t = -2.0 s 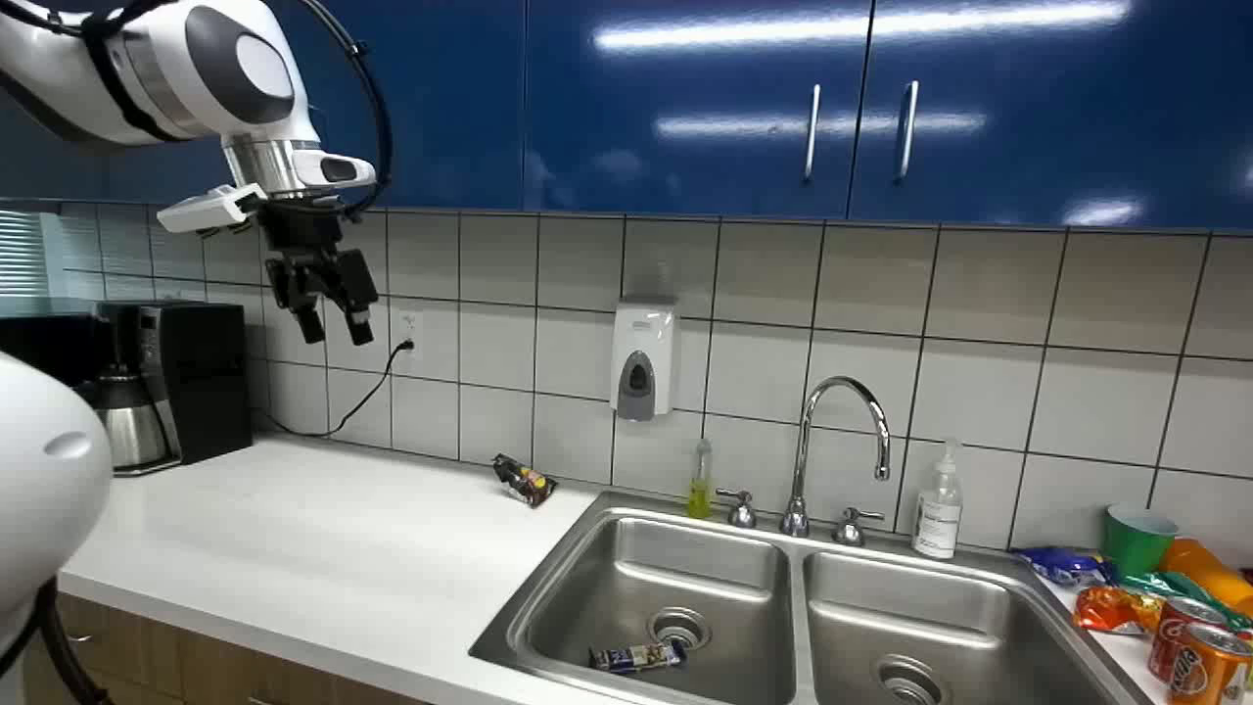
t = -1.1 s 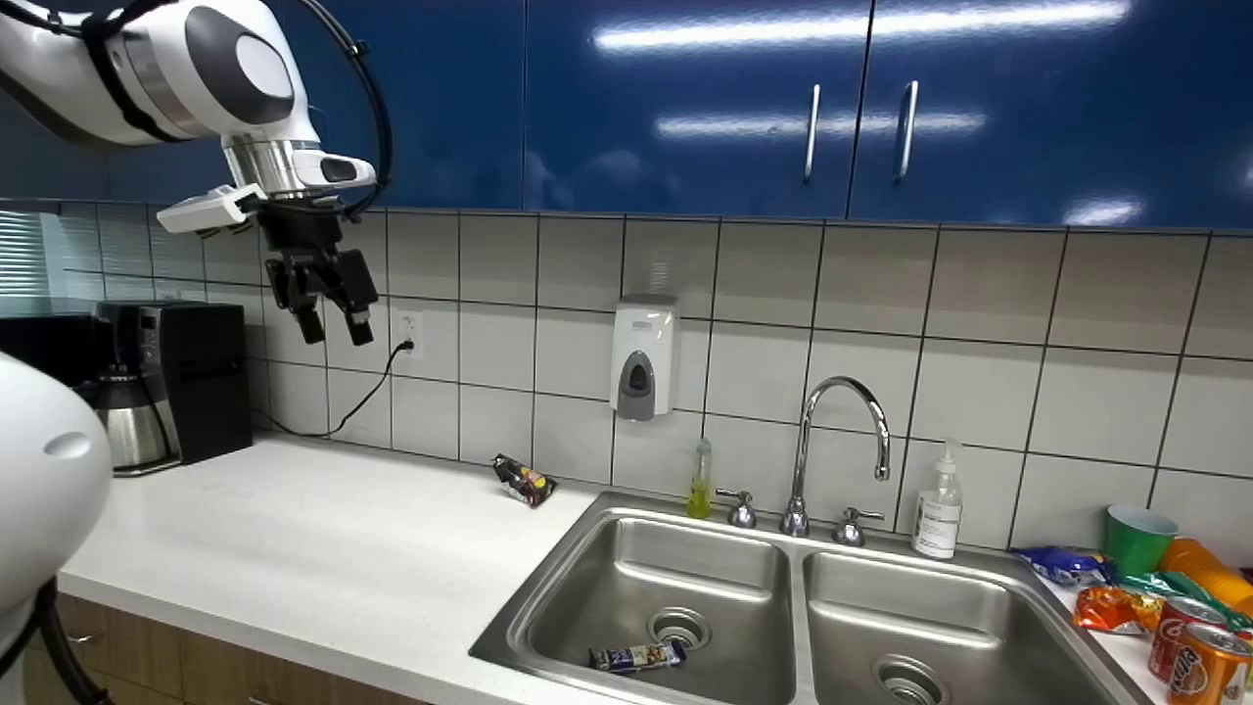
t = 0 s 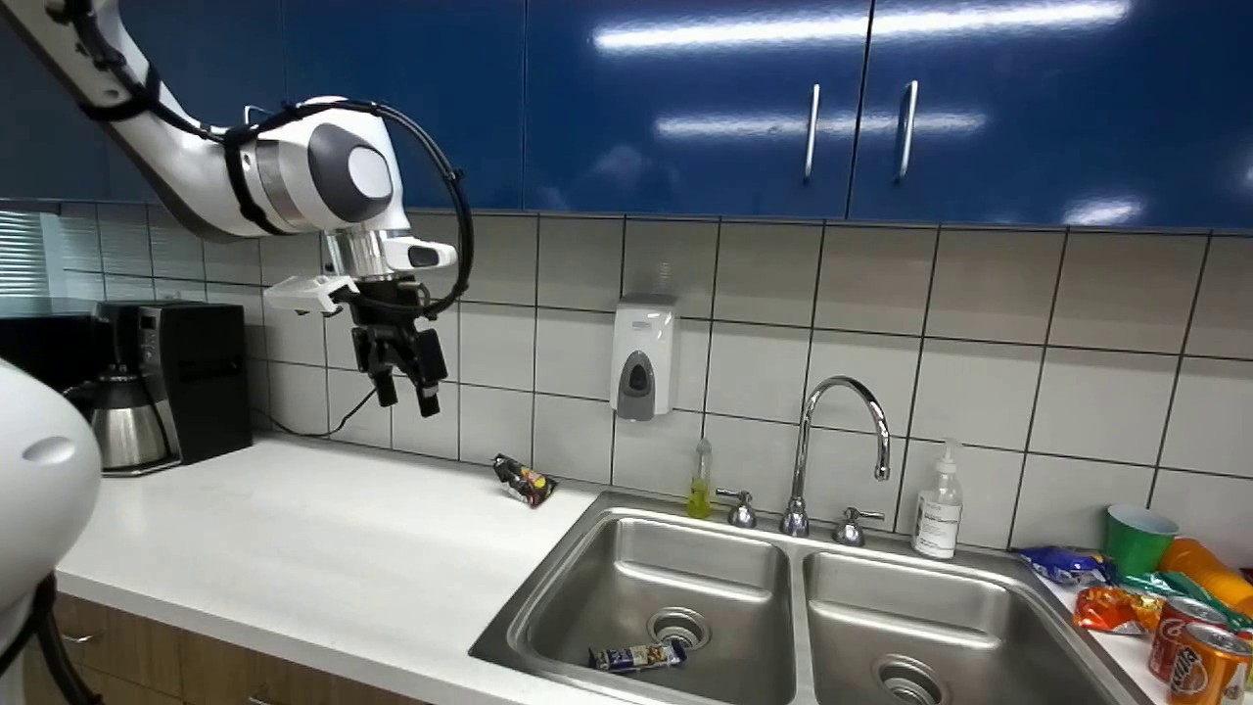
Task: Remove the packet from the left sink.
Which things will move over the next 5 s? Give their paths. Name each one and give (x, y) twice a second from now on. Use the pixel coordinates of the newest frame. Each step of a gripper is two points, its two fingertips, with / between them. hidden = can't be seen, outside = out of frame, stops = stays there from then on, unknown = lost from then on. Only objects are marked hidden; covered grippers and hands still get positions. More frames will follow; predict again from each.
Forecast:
gripper: (433, 413)/(390, 406) (472, 445)/(434, 432) (510, 483)/(476, 466) (550, 510)/(519, 491) (567, 540)/(538, 519) (589, 561)/(561, 539) (602, 585)/(579, 558) (614, 599)/(594, 570) (620, 611)/(600, 580) (619, 611)/(600, 580) (636, 618)/(617, 586)

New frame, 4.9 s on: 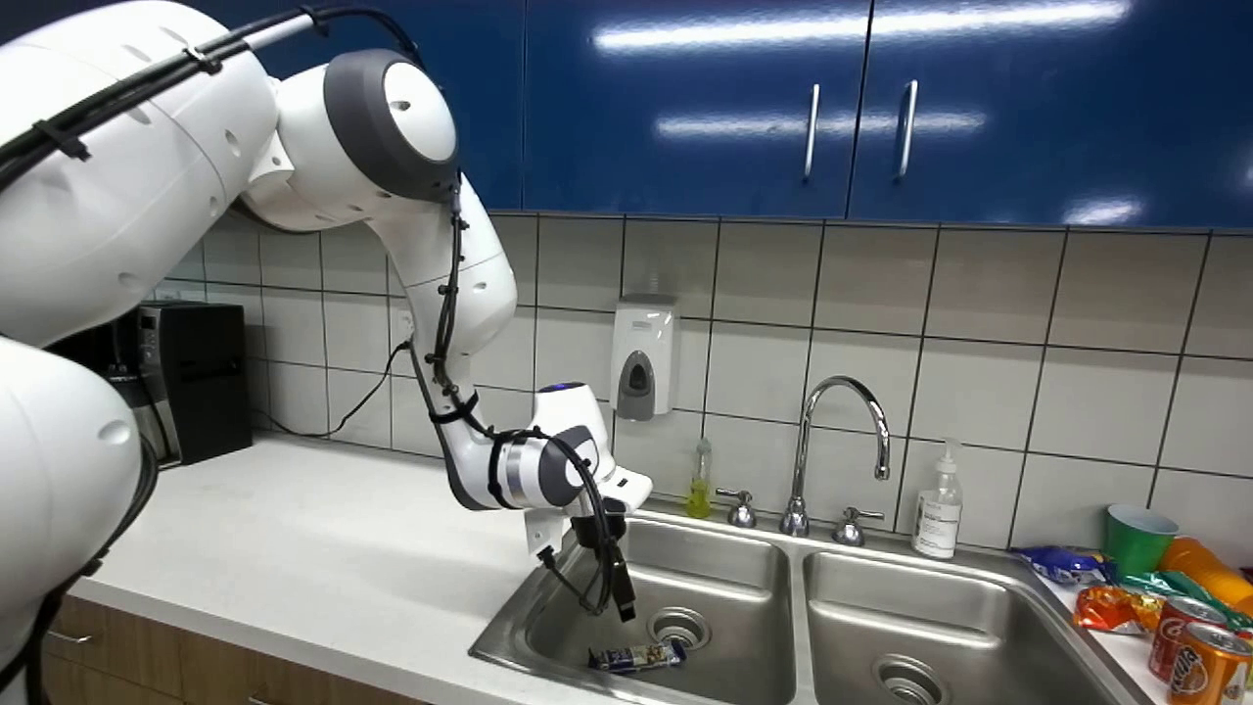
gripper: (630, 616)/(612, 584) (656, 636)/(635, 603) (642, 662)/(619, 630) (640, 675)/(617, 643) (630, 677)/(608, 645) (630, 671)/(607, 641) (634, 670)/(610, 640) (642, 670)/(618, 640) (645, 672)/(621, 643) (644, 667)/(629, 649) (646, 665)/(636, 653)

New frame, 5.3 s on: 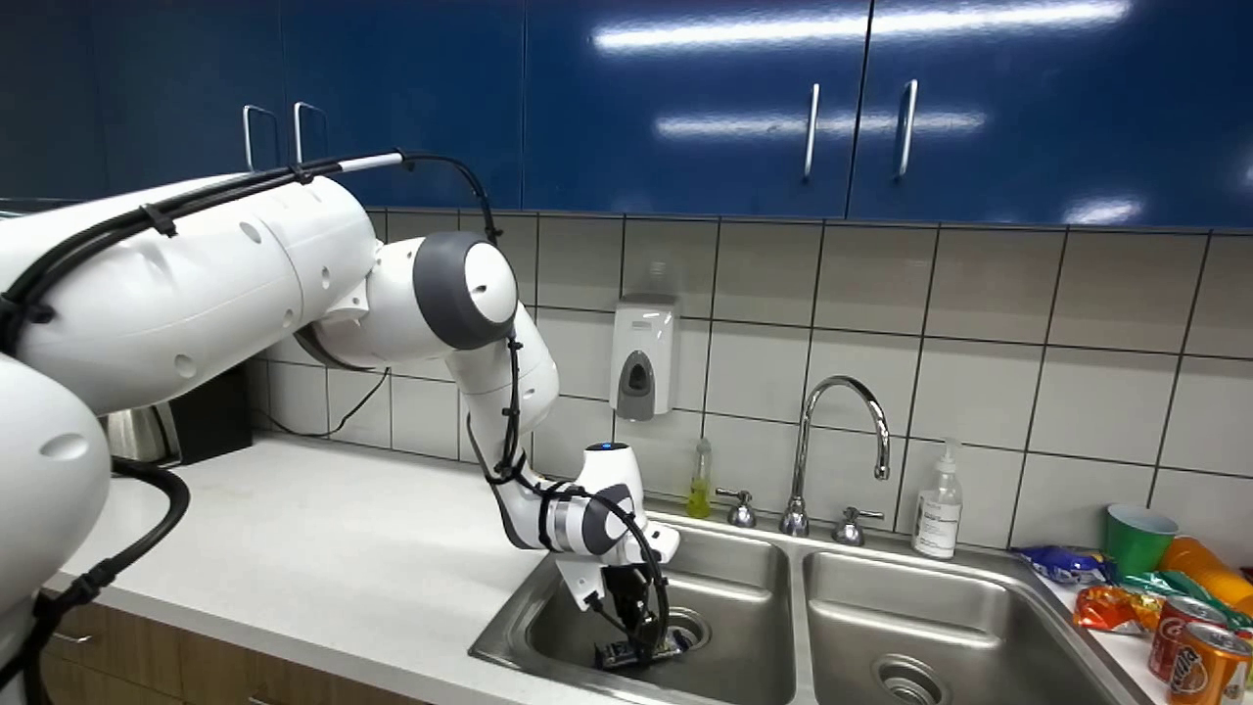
blue snack bar packet: (642, 648) (649, 608) (656, 589) (647, 579) (638, 569) (618, 559) (586, 551) (558, 553) (533, 561) (507, 568) (476, 573)
gripper: (647, 660)/(637, 648) (654, 620)/(644, 609) (662, 600)/(652, 590) (654, 586)/(643, 577) (647, 578)/(633, 571) (628, 568)/(613, 562) (594, 558)/(578, 554) (571, 559)/(553, 555) (548, 566)/(529, 563) (519, 573)/(500, 570) (488, 577)/(468, 576)

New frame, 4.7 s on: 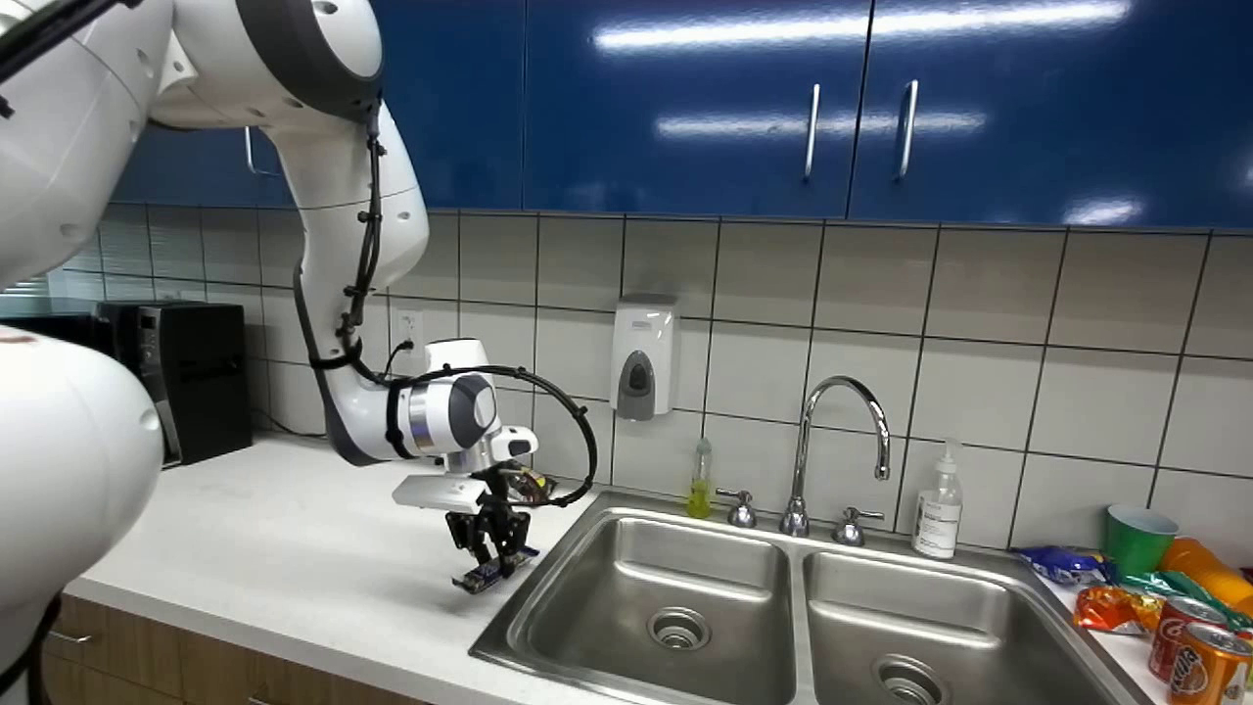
blue snack bar packet: (495, 570) (467, 574) (452, 580) (450, 584) (448, 588) stops
gripper: (509, 574)/(489, 572) (480, 578)/(460, 577) (466, 583)/(445, 581) (462, 586)/(441, 585) (461, 589)/(440, 587) (461, 594)/(439, 592) (474, 591)/(425, 587) (477, 584)/(426, 580) (490, 566)/(440, 561) (497, 556)/(447, 551) (493, 546)/(442, 541)

